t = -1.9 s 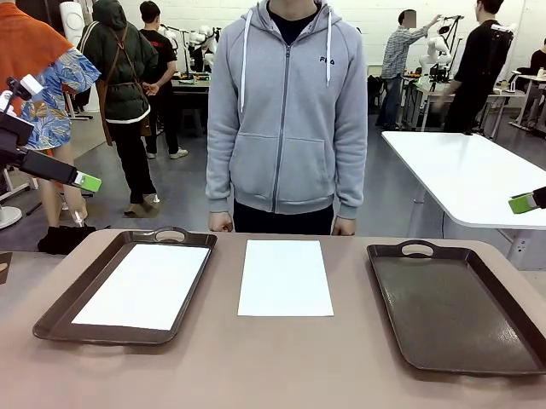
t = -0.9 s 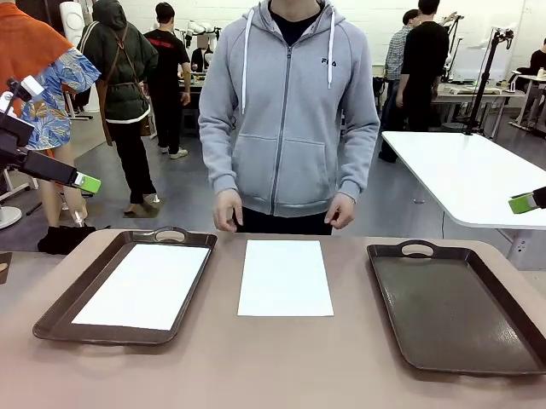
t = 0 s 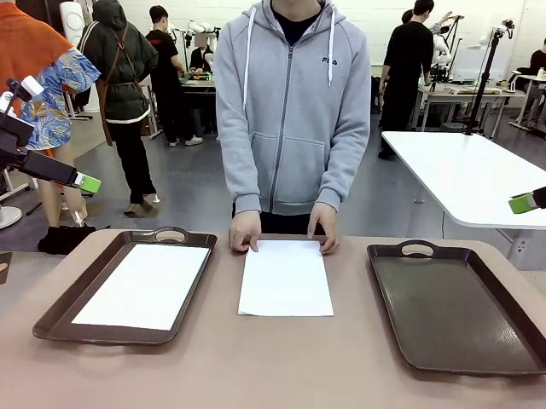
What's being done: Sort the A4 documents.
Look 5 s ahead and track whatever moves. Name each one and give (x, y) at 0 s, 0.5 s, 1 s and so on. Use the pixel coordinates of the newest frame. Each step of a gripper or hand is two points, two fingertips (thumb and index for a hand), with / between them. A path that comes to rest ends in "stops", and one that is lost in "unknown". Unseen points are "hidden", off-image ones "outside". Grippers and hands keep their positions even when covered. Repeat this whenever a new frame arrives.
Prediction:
white A4 sheet: (285, 278) (283, 276) (283, 271) (293, 232) (297, 213) (298, 205) (299, 207) (298, 202) (295, 190) (293, 182) (299, 182)
hand on the left: (257, 251)/(245, 249) (248, 247)/(241, 247) (240, 237)/(241, 241) (244, 215)/(248, 220) (255, 199)/(252, 203) (260, 191)/(252, 194) (258, 187)/(251, 191) (226, 181)/(216, 179) (176, 172)/(157, 162) (139, 197)/(118, 193) (151, 209)/(132, 219)
hand on the right: (311, 237)/(322, 252) (310, 236)/(321, 252) (310, 237)/(320, 252) (324, 225)/(331, 236) (330, 210)/(340, 215) (331, 202)/(344, 204) (324, 201)/(338, 201) (321, 197)/(335, 199) (322, 193)/(336, 195) (322, 190)/(336, 193) (329, 189)/(343, 192)

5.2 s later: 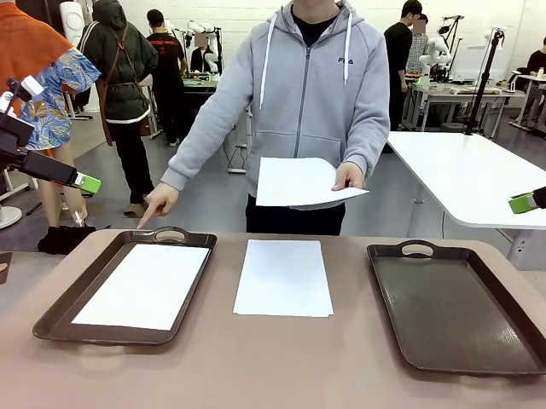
white A4 sheet: (302, 181) (302, 179) (301, 177) (299, 176) (296, 174) (294, 172) (291, 171) stops
hand on the left: (156, 214)/(138, 229) (162, 213)/(142, 228) (160, 215)/(142, 231) (156, 217)/(136, 234) (152, 220)/(133, 238) stops
hand on the right: (332, 189)/(346, 192) (332, 188)/(345, 191) (331, 187)/(345, 190) (328, 184)/(341, 187) (325, 183)/(339, 186) (324, 181)/(338, 185) (322, 181)/(336, 186) stops
robot's left gripper: (97, 188)/(80, 183) (97, 188)/(80, 183) (97, 188)/(80, 183) (97, 188)/(80, 183) (97, 188)/(80, 183) (99, 165)/(82, 165) (149, 145)/(130, 161) (165, 136)/(145, 158) (174, 142)/(156, 169) (214, 146)/(200, 177) (236, 125)/(231, 162)

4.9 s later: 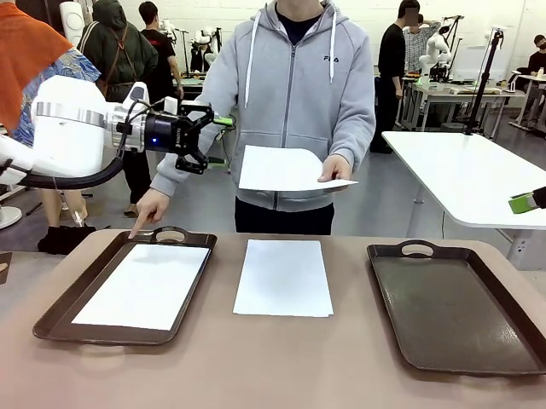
white A4 sheet: (288, 170) (288, 172) (288, 172) (288, 172) (288, 171) (287, 170) (286, 173) (285, 183) (268, 193) (269, 193) (253, 187)
hand on the right: (318, 180)/(332, 187) (319, 182)/(333, 188) (318, 182)/(333, 188) (318, 181)/(333, 188) (318, 179)/(332, 186) (318, 178)/(332, 185) (319, 178)/(334, 183) (328, 187)/(331, 193) (312, 185)/(320, 192) (328, 220)/(333, 220) (329, 227)/(334, 227)
robot's left gripper: (232, 126)/(226, 162) (250, 139)/(245, 177) (260, 142)/(255, 180) (265, 143)/(263, 170) (266, 152)/(265, 162) (266, 155)/(266, 157) (262, 165)/(262, 166) stops

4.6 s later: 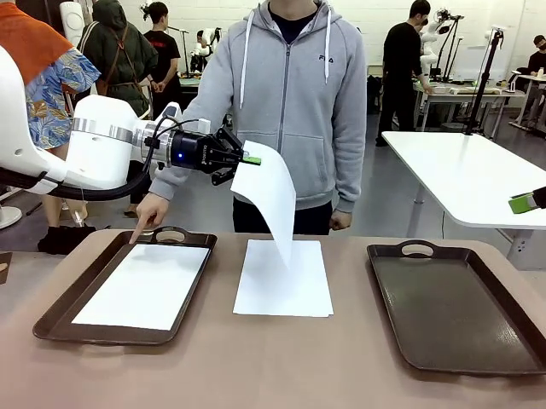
white A4 sheet: (270, 193) (249, 185) (229, 178) (179, 204) (159, 231) (149, 242) (150, 243) (160, 245) (156, 257) (152, 269) (148, 275)
robot's left gripper: (261, 165)/(261, 165) (259, 161)/(259, 161) (210, 147)/(210, 147) (172, 171)/(171, 171) (155, 197)/(155, 197) (147, 213)/(147, 213) (148, 212)/(148, 212) (159, 213)/(159, 213) (158, 232)/(157, 232) (134, 245)/(134, 245) (130, 249)/(129, 249)

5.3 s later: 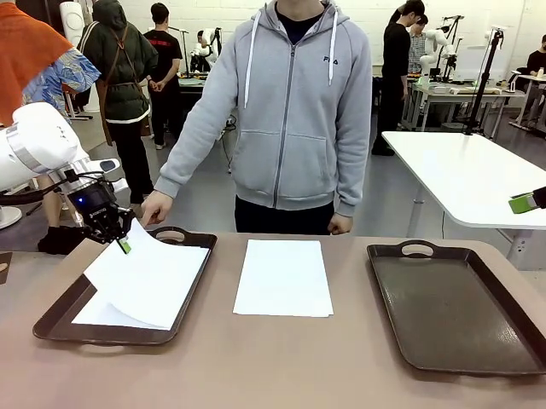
hand on the left: (154, 219)/(136, 235) (155, 214)/(143, 228) (203, 221)/(195, 224) (228, 230)/(224, 227) stops
robot's left gripper: (130, 251)/(124, 254) (134, 247)/(112, 256) (133, 243)/(100, 253) (134, 237)/(101, 248) (134, 238)/(101, 248) (134, 238)/(101, 248) (134, 238)/(101, 248) (132, 210)/(98, 212) (107, 171)/(76, 171) (92, 169)/(77, 166) (96, 183)/(87, 185)

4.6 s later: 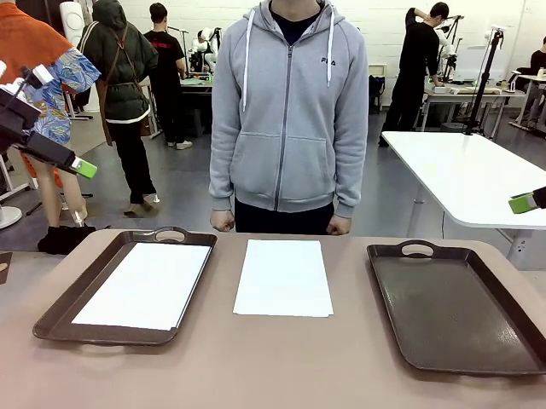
white A4 sheet: (283, 278) (283, 278) (283, 278) (283, 278) (283, 278) (283, 278) (281, 277) (282, 269) (289, 237) (295, 204) (293, 200)
hand on the left: (228, 231)/(223, 228) (229, 231)/(224, 229) (230, 231)/(225, 229) (233, 231)/(228, 230) (240, 230)/(235, 233) (259, 244)/(240, 252) (256, 248)/(242, 250) (248, 239)/(243, 242) (254, 212)/(247, 218) (259, 186)/(252, 193) (259, 185)/(252, 192)
hand on the right: (328, 231)/(333, 231) (328, 232)/(334, 232) (329, 233)/(335, 233) (329, 231)/(334, 232) (327, 227)/(330, 231) (318, 234)/(328, 251) (313, 235)/(323, 252) (316, 234)/(321, 251) (320, 217)/(329, 227) (324, 200)/(338, 202) (324, 198)/(337, 200)
robot's left gripper: (93, 174)/(81, 171) (95, 183)/(86, 184) stops

